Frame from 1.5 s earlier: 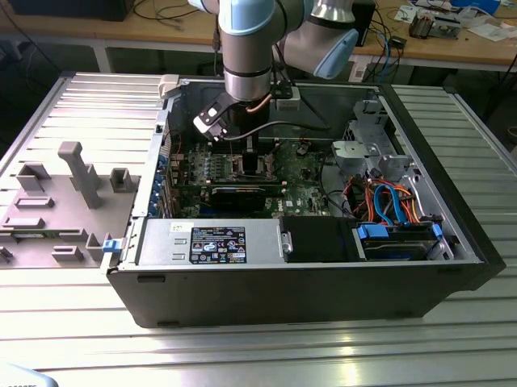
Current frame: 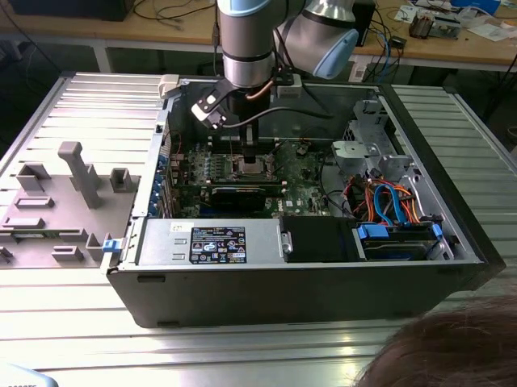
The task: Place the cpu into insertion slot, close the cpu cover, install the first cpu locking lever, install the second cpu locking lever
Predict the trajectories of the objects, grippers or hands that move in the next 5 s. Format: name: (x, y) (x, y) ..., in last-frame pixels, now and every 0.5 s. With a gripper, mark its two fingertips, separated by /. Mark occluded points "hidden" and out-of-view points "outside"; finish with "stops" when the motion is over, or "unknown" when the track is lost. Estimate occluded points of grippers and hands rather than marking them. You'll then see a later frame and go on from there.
gripper: (249, 161)/(249, 159) (249, 160)/(249, 160) (249, 160)/(249, 160) (249, 159)/(249, 159) (250, 157)/(250, 156) (251, 152)/(251, 152) (250, 152)/(250, 151) (250, 146)/(250, 146) (250, 145)/(250, 145) (253, 145)/(253, 145) (256, 145)/(256, 145)

